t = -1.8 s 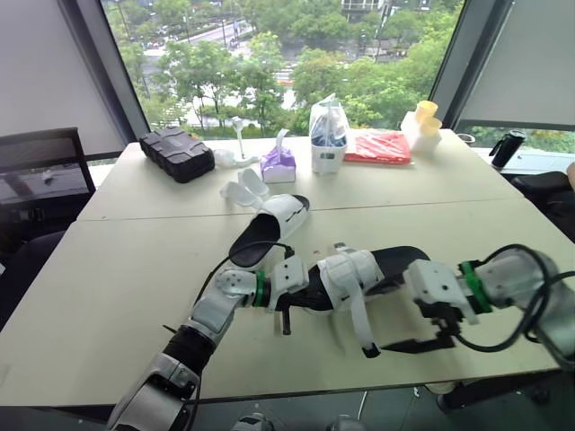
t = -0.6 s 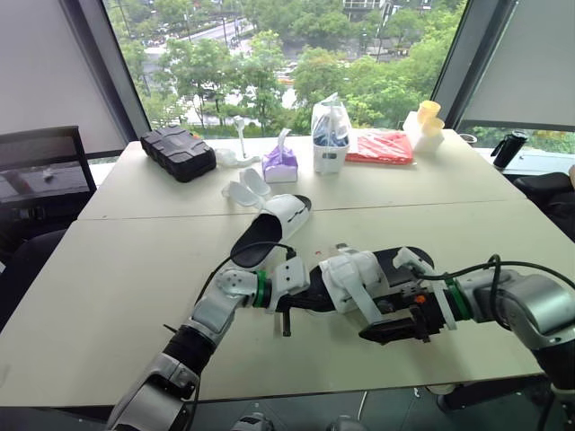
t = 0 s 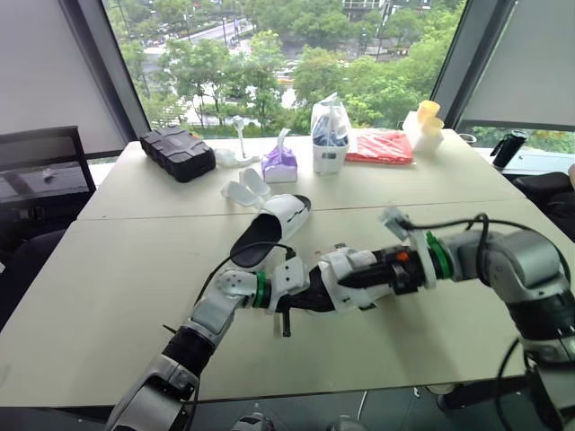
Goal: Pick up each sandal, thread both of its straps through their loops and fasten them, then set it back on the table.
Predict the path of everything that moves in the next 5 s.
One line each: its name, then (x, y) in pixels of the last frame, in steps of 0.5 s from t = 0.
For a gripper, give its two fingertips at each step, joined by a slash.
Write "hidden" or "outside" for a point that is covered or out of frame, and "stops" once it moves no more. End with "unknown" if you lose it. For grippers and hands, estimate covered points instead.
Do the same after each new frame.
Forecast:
right gripper: (340, 280)/(338, 283) (323, 263)/(323, 266) (328, 263)/(327, 266) (330, 268)/(329, 271) (344, 268)/(344, 283) (358, 268)/(359, 295) (373, 268)/(374, 306) (368, 279)/(367, 316) (363, 290)/(360, 327) (358, 301)/(353, 337) (371, 325)/(368, 350)

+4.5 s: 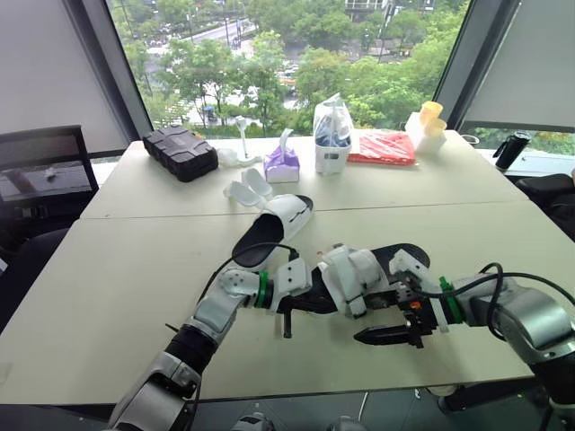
white and black sandal: (362, 277) (369, 280) (375, 282) (382, 285) (378, 287) (378, 287) (378, 287) (377, 288) (376, 287) stops
right gripper: (358, 301)/(353, 337) (371, 325)/(368, 350) (385, 349)/(382, 364) (399, 374)/(397, 378) (382, 322)/(380, 326) (354, 283)/(353, 287) (344, 259)/(338, 273) (337, 243)/(329, 265) (330, 251)/(328, 257) (327, 243)/(326, 247) (328, 242)/(327, 246)

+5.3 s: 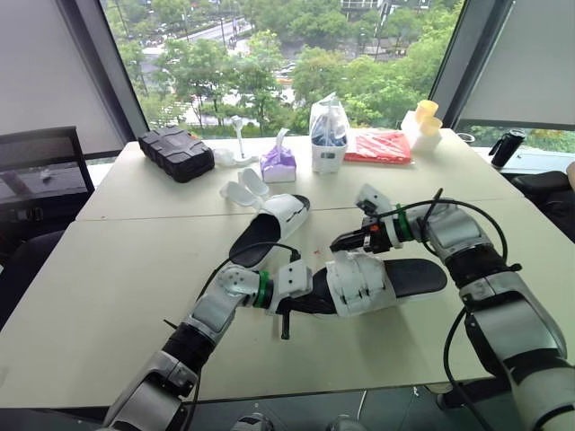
white and black sandal: (372, 286) (372, 286) (372, 286) (370, 285) (369, 281) (379, 264) (389, 247) (398, 235) (404, 233) (402, 234) (409, 237)
white and black sandal: (270, 226) (270, 226) (270, 226) (268, 226) (264, 225) (261, 225) (259, 224) (257, 224) (257, 224) (257, 224) (263, 225)
left gripper: (339, 306)/(339, 311) (339, 307)/(339, 312) (339, 308)/(339, 312) (332, 300)/(332, 304) (305, 276)/(305, 279) (299, 273)/(299, 276) (294, 271)/(294, 274) (290, 266)/(290, 269) (288, 259)/(288, 261) (287, 260)/(287, 262) (265, 223)/(267, 239)
right gripper: (331, 245)/(330, 249) (336, 234)/(332, 248) (349, 222)/(343, 247) (385, 218)/(383, 248) (385, 241)/(391, 268) (377, 230)/(383, 249) (369, 219)/(374, 231) (371, 208)/(374, 216) (385, 197)/(387, 206) (394, 177)/(386, 208) (380, 206)/(366, 239)

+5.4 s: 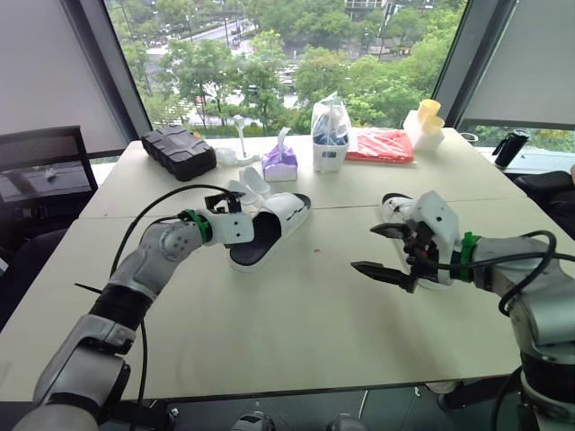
white and black sandal: (269, 225) (269, 225) (269, 225) (284, 224) (302, 245) (304, 268) (303, 263) (303, 263) (299, 263) (295, 263) (295, 263)
left gripper: (246, 194)/(250, 221) (267, 184)/(271, 213) (280, 191)/(279, 213) (298, 202)/(296, 209) (319, 227)/(316, 233) (324, 256)/(320, 261) (326, 242)/(318, 258) (299, 222)/(291, 255) (272, 219)/(275, 250) (266, 228)/(276, 247) (286, 232)/(285, 235)
right gripper: (369, 230)/(350, 264) (369, 228)/(349, 261) (373, 226)/(351, 260) (389, 221)/(366, 252) (407, 212)/(381, 243) (410, 211)/(384, 242) (408, 212)/(382, 244) (391, 218)/(368, 250) (366, 236)/(352, 257) (344, 258)/(341, 263) (334, 268)/(334, 272)

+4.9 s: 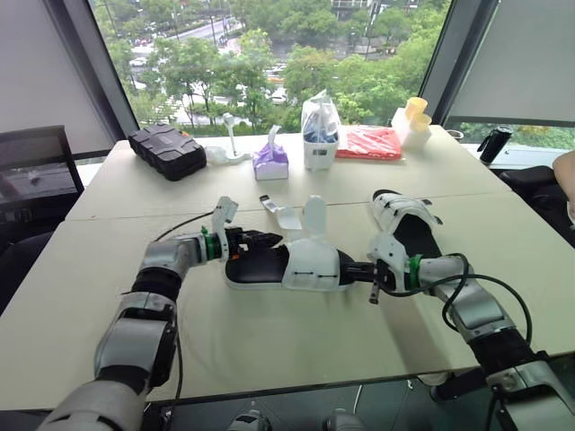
white and black sandal: (295, 263) (295, 263) (295, 263) (295, 263) (295, 263) (295, 263) (295, 263) (295, 265) (294, 274) (294, 274) (289, 277)
left gripper: (283, 237)/(281, 240) (299, 212)/(298, 215) (302, 202)/(299, 208) (299, 183)/(296, 190) (294, 167)/(291, 176) (291, 154)/(288, 162) (293, 172)/(291, 176) (330, 242)/(328, 244) (315, 284)/(300, 322) (275, 293)/(283, 327) (289, 302)/(300, 328)
right gripper: (335, 268)/(334, 272) (332, 268)/(331, 272) (332, 268)/(331, 272) (332, 268)/(331, 272) (332, 268)/(331, 272) (332, 268)/(331, 272) (331, 267)/(330, 272) (331, 267)/(330, 271) (331, 267)/(330, 271) (331, 267)/(330, 271) (325, 279)/(324, 284)

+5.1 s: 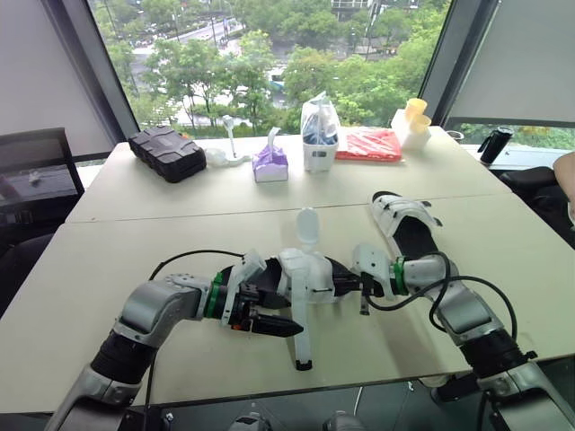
left gripper: (292, 304)/(304, 329) (287, 299)/(298, 326) (287, 297)/(299, 325) (287, 301)/(300, 329) (289, 319)/(299, 342) (301, 317)/(302, 320) (301, 268)/(302, 270) (296, 250)/(296, 252) stops
right gripper: (323, 282)/(323, 286) (320, 284)/(320, 288) (310, 277)/(310, 282) stops

